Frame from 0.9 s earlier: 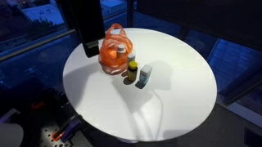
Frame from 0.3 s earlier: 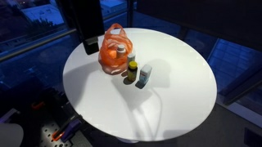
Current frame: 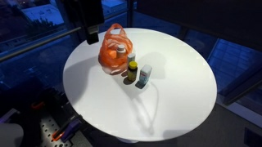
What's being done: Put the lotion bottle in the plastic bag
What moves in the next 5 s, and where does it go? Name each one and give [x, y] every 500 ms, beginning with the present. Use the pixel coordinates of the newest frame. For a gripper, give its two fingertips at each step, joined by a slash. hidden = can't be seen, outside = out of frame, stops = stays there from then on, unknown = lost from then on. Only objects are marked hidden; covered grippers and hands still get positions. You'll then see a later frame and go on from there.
gripper: [92, 44]/[75, 24] [105, 33]/[92, 20] [123, 41]/[112, 30] [134, 49]/[125, 38] [137, 49]/[127, 38] [138, 53]/[128, 43] [138, 59]/[128, 50] [140, 60]/[128, 52] [137, 59]/[131, 55] [136, 57]/[132, 54] [140, 57]/[129, 50]

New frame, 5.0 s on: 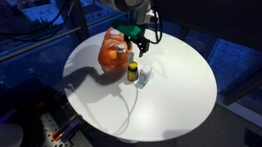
white lotion bottle: [130, 62] [130, 62] [130, 61] [130, 51] [129, 40] [121, 33] [112, 36] [112, 41] [113, 46] [114, 51] [114, 51]
gripper: [140, 57]/[129, 50] [138, 60]/[126, 53] [133, 62]/[126, 58] [133, 54]/[128, 51] [131, 38]/[126, 36] [122, 30]/[117, 28] [113, 32]/[108, 30] [113, 43]/[109, 40] [114, 49]/[110, 46] [119, 47]/[109, 41] [123, 42]/[111, 35]

